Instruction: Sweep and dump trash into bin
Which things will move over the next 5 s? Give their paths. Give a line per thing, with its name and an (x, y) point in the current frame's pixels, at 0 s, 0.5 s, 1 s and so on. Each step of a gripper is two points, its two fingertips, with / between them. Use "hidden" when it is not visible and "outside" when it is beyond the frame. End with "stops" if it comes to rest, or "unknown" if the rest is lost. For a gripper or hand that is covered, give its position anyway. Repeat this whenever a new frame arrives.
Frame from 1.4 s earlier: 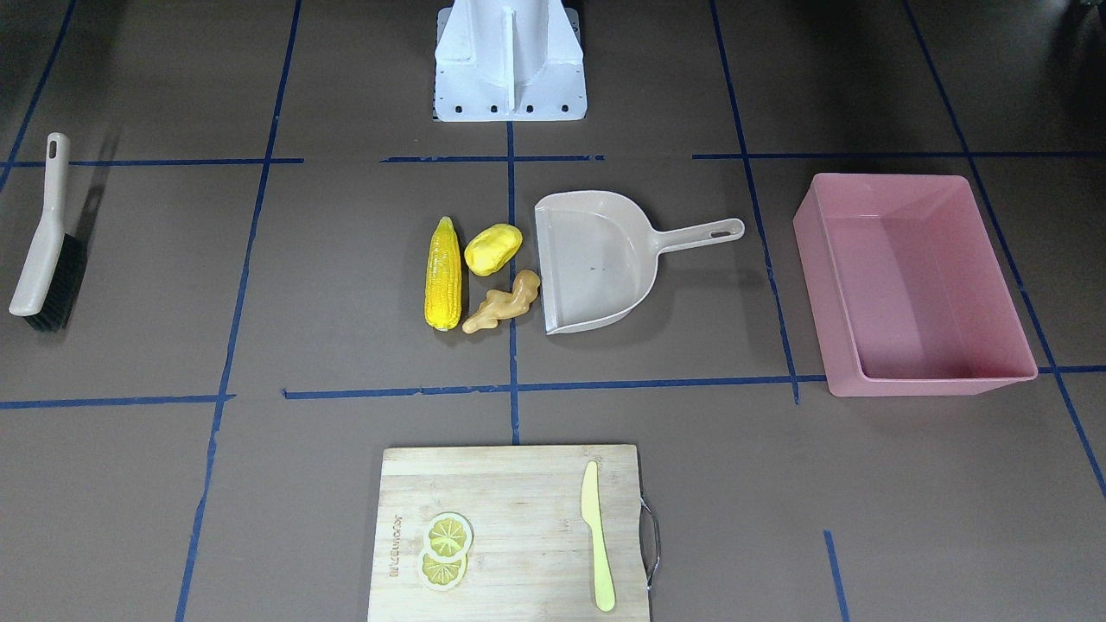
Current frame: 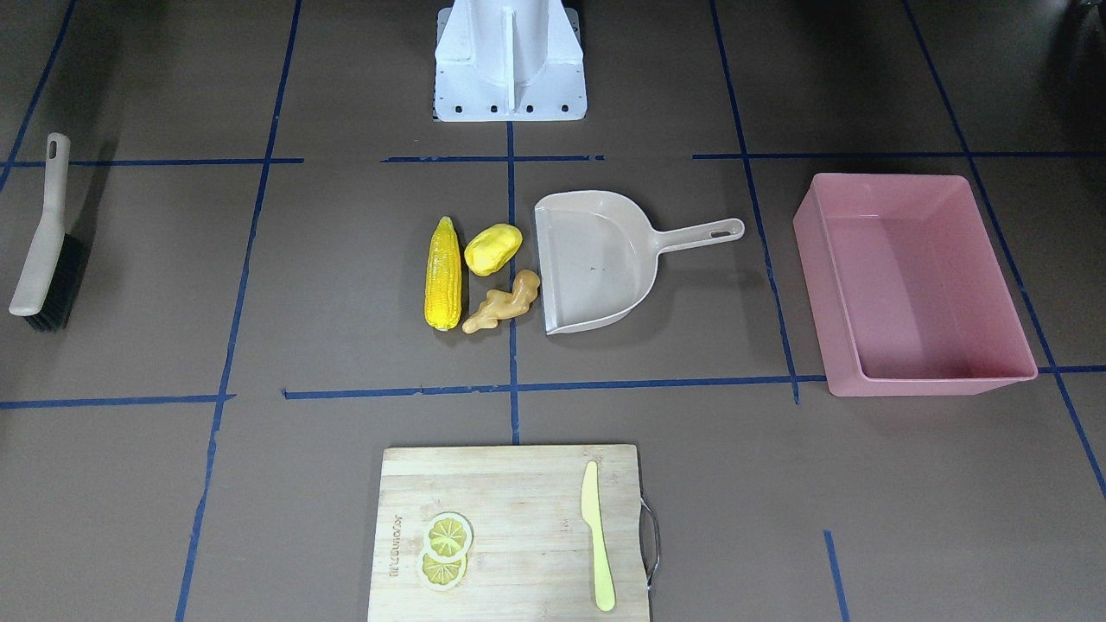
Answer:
white brush with black bristles: (48, 245) (48, 245) (48, 245) (48, 245) (65, 238) (96, 236) (164, 245) (224, 250) (268, 246) (285, 244) (288, 242)
robot's left gripper: outside outside outside outside outside outside (1096, 269)/(1018, 226) (893, 257)/(842, 200) (753, 257)/(730, 197) (701, 268)/(688, 212) (689, 290)/(676, 236)
robot's right gripper: outside (35, 195)/outside (69, 203)/(11, 203) (80, 207)/(40, 207) (81, 204)/(63, 205) (114, 195)/(96, 196) (173, 206)/(155, 208) (245, 213)/(227, 215) (288, 210)/(271, 212) stops

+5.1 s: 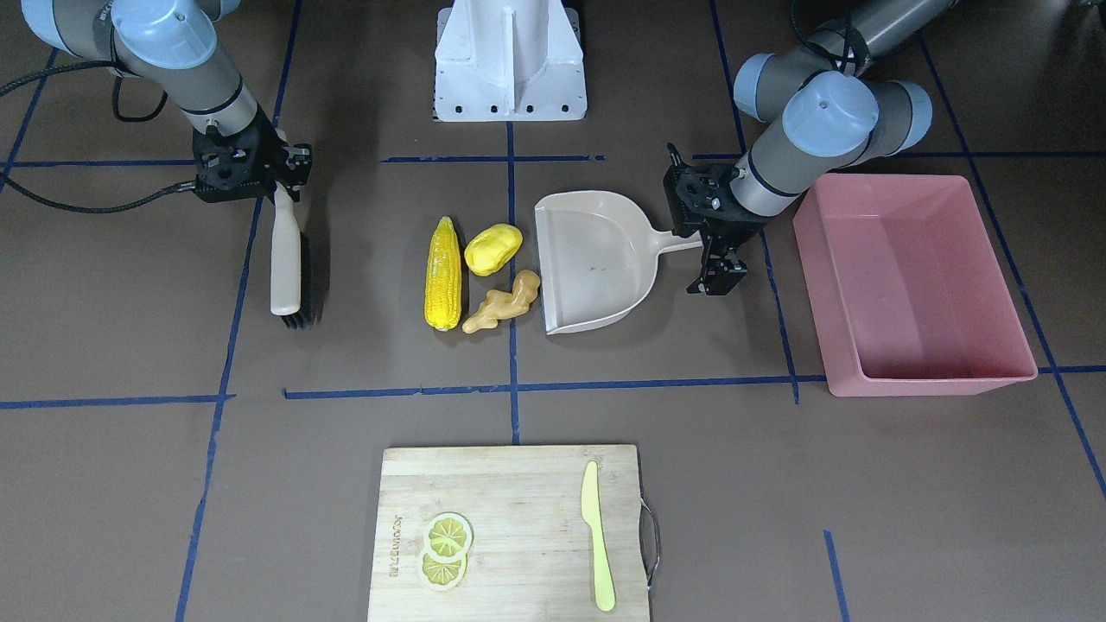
white brush with black bristles: (289, 242) (290, 240) (292, 239) (292, 238) (292, 238) (292, 238) (292, 238) (292, 238) (294, 237) (297, 234) (331, 227)
robot's left gripper: (687, 291)/(674, 237) (682, 286)/(668, 232) (675, 274)/(662, 219) (668, 271)/(654, 218) (661, 269)/(649, 224) (653, 257)/(649, 238) (656, 260)/(651, 241) (658, 265)/(654, 245) (658, 264)/(655, 244) (649, 262)/(646, 243) (640, 261)/(637, 242)
robot's right gripper: (296, 205)/(279, 207) (300, 202)/(283, 204) (301, 201)/(284, 203) (301, 202)/(284, 203) (301, 202)/(284, 203) (302, 201)/(285, 203) (302, 201)/(285, 203) (302, 201)/(285, 203) (303, 200)/(286, 201) (305, 198)/(288, 200) (332, 192)/(316, 194)

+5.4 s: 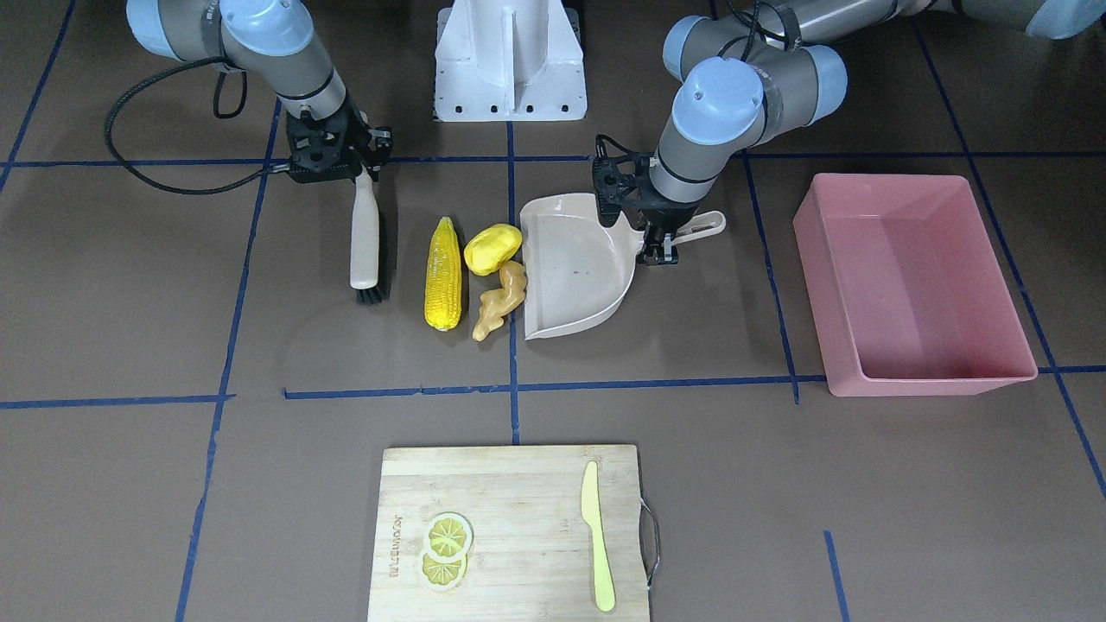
white brush with black bristles: (366, 221) (403, 227) (439, 234) (466, 236) (489, 236) (507, 233) (520, 227) (533, 221) (531, 216) (515, 212) (498, 208)
yellow corn cob: (442, 275) (460, 275) (477, 276) (498, 274) (520, 271) (538, 267) (552, 263) (567, 259) (567, 259) (554, 263) (550, 264)
yellow potato: (493, 249) (503, 242) (513, 235) (529, 231) (548, 229) (564, 229) (577, 230) (591, 231) stops
tan ginger root: (501, 301) (508, 302) (515, 304) (539, 305) (568, 305) (584, 303) (590, 298) (597, 293) stops
robot's right gripper: (379, 187)/(364, 189) (425, 197)/(409, 199) (452, 202)/(437, 204) (476, 206)/(460, 209) (504, 203)/(488, 206) (523, 197)/(507, 199) (542, 193)/(526, 196) (551, 186)/(536, 189) (540, 183)/(524, 185) (525, 180)/(509, 182) (512, 177)/(496, 178)

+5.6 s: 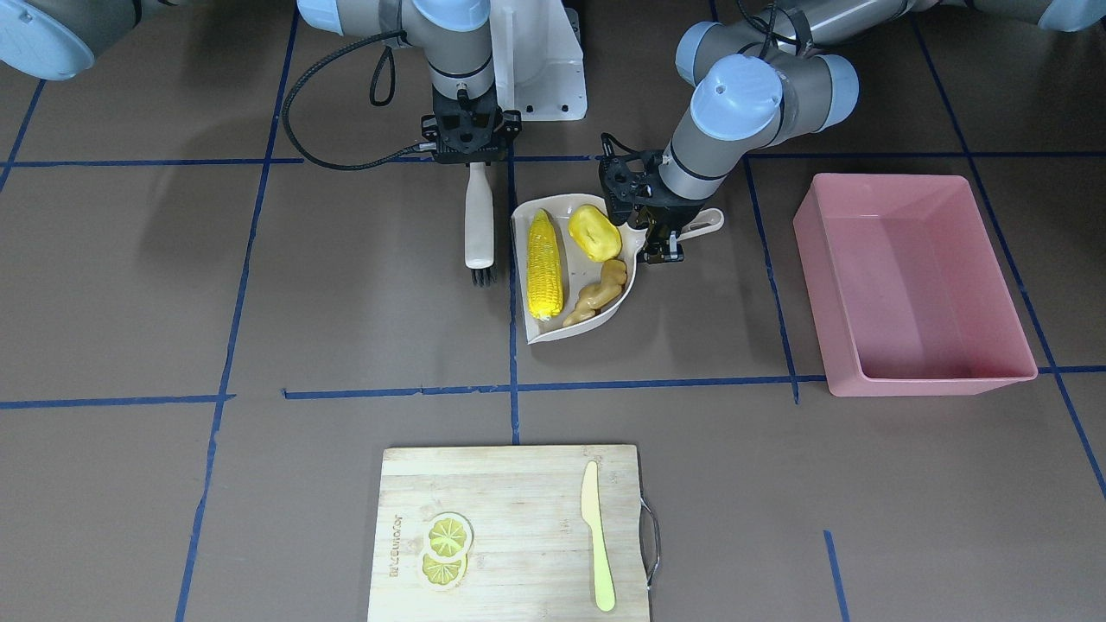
white brush with black bristles: (479, 204) (455, 214) (432, 223) (419, 229) (416, 231) (415, 230) stops
beige dustpan: (586, 261) (607, 269) (627, 277) (700, 284) (825, 289) (942, 297) (984, 300) (1026, 303) (1068, 292) (1102, 271) (1068, 271)
yellow corn cob: (544, 266) (571, 273) (597, 280) (673, 287) (799, 294) (917, 299) (956, 303) (995, 307) (958, 290) (855, 254) (855, 253)
yellow potato: (594, 232) (614, 236) (633, 240) (702, 243) (819, 246) (929, 252) (976, 258) (1022, 263) (1000, 269) (916, 274) (902, 285)
tan ginger root: (598, 292) (626, 302) (653, 313) (732, 321) (860, 327) (980, 330) (1020, 333) (1061, 337) (1018, 323) (901, 297) (894, 312)
robot's left gripper: (637, 260)/(633, 241) (627, 253)/(621, 234) (655, 262)/(647, 241) (745, 278)/(734, 256) (885, 276)/(870, 253) (986, 280)/(969, 258) (1053, 293)/(1035, 271) outside/(1091, 273) outside outside outside
robot's right gripper: (489, 171)/(473, 171) (449, 186)/(432, 187) (430, 192)/(414, 193) (428, 194)/(411, 195) (425, 197)/(408, 198) (424, 194)/(407, 195) stops

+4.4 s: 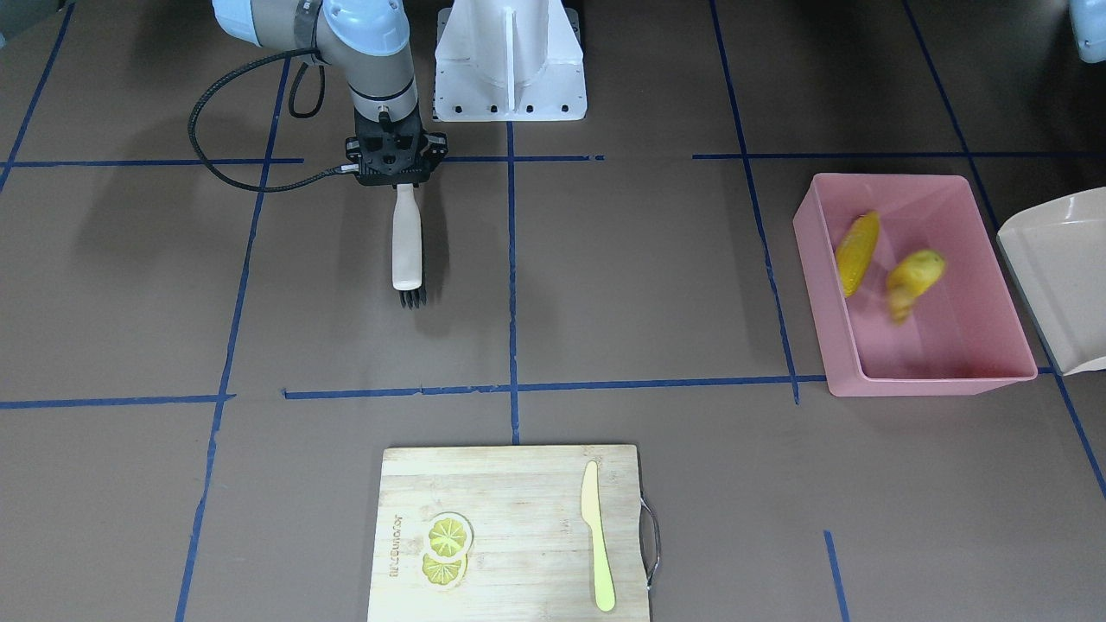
beige dustpan: (1104, 271) (1072, 271) (1038, 271) (981, 270) (847, 265) (763, 260) (678, 253) (598, 245) (594, 247) stops
yellow potato: (918, 273) (903, 284) (889, 294) (878, 302) stops
tan ginger root: (902, 295) (895, 310) (887, 325) (881, 337) stops
robot's left gripper: outside outside outside (1076, 262)/(1059, 239) (905, 268)/(894, 244) (758, 239)/(751, 217) (683, 236)/(680, 215) (647, 250)/(645, 230) (632, 255)/(629, 229) (642, 270)/(634, 218) (693, 285)/(675, 229)

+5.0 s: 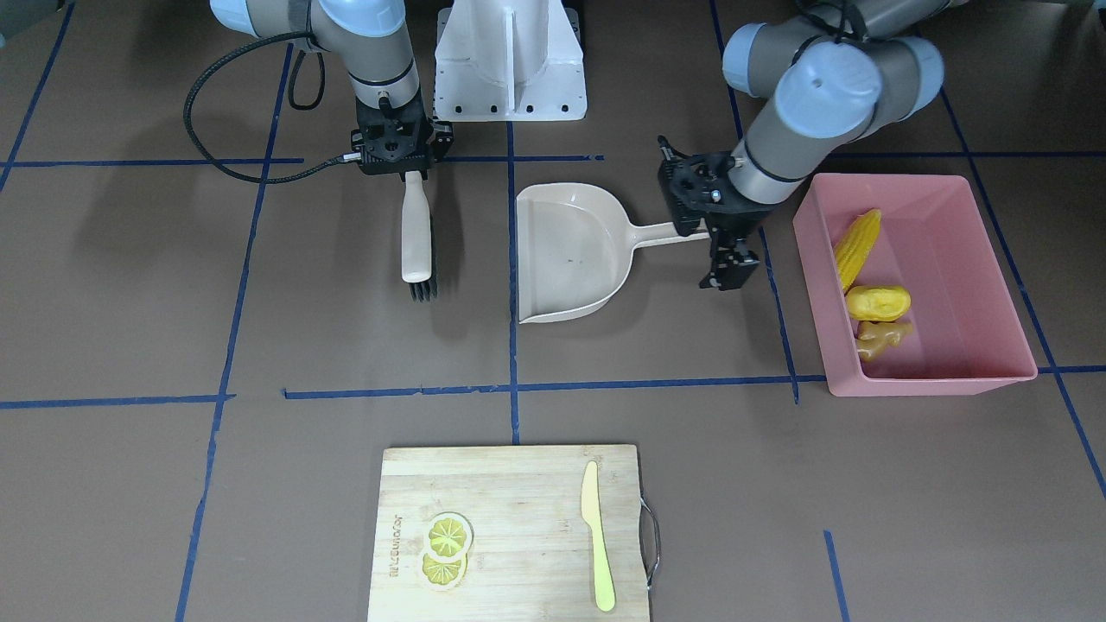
white brush with black bristles: (417, 216) (416, 217) (414, 218) (410, 219) (371, 233) (329, 248) (288, 263) (205, 261) (116, 256) (37, 251) (40, 244)
robot's left gripper: (693, 285)/(675, 229) (829, 311)/(790, 255) (1043, 319)/(975, 275) outside/(1087, 250) outside outside outside outside stops
robot's right gripper: (425, 184)/(408, 186) (424, 185)/(407, 186) (422, 185)/(405, 186) (419, 186)/(402, 188) (419, 186)/(402, 188) (403, 196)/(385, 198) (313, 217)/(294, 219) (155, 224)/(133, 227) (63, 202)/(42, 203) stops

